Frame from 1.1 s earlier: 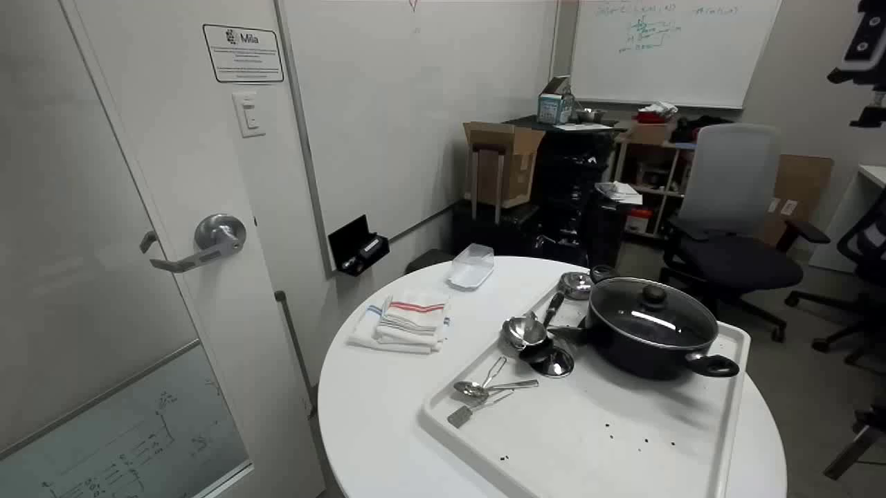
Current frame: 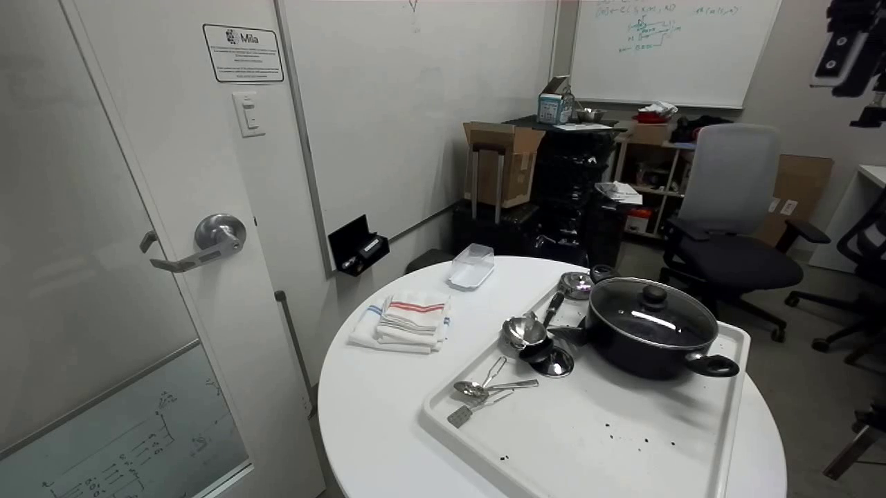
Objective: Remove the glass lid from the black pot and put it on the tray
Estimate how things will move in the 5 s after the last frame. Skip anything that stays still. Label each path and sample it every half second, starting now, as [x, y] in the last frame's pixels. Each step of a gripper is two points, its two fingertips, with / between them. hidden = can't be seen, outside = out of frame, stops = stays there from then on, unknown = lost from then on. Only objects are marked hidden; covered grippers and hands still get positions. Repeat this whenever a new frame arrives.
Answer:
gripper: [841, 94]/[820, 86] [766, 140]/[726, 138] [727, 181]/[678, 184] [707, 220]/[653, 217] [681, 245]/[629, 236] [672, 264]/[623, 253] [679, 277]/[632, 266] [681, 294]/[635, 284] [679, 297]/[634, 287] [671, 301]/[637, 293] [661, 294]/[638, 288]

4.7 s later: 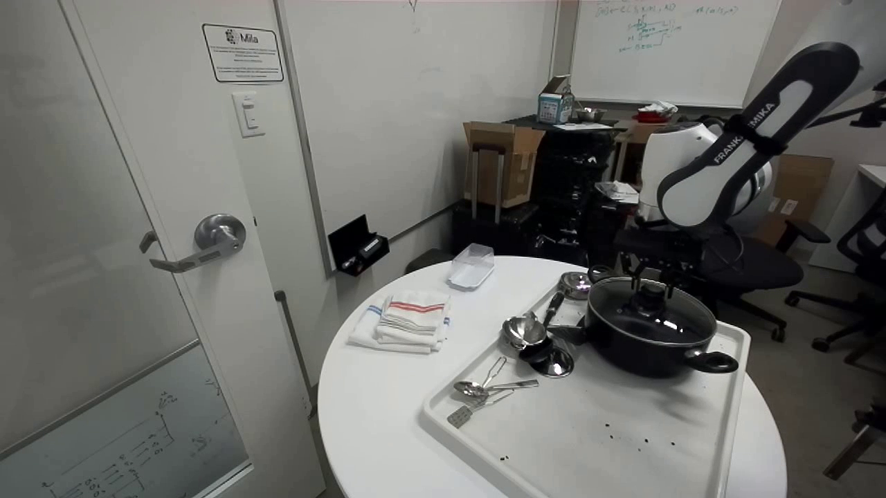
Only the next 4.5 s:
glass lid with black knob: [651, 310] [644, 305] [637, 301] [631, 303] [629, 333] [628, 362] [630, 390] [633, 417] [628, 429] [618, 426]
gripper: [664, 298]/[637, 291] [660, 293]/[637, 287] [649, 285]/[625, 279] [642, 283]/[616, 279] [636, 305]/[610, 307] [632, 338]/[606, 346] [640, 383]/[617, 395] [637, 398]/[617, 412] [625, 397]/[609, 411] [617, 397]/[603, 412]

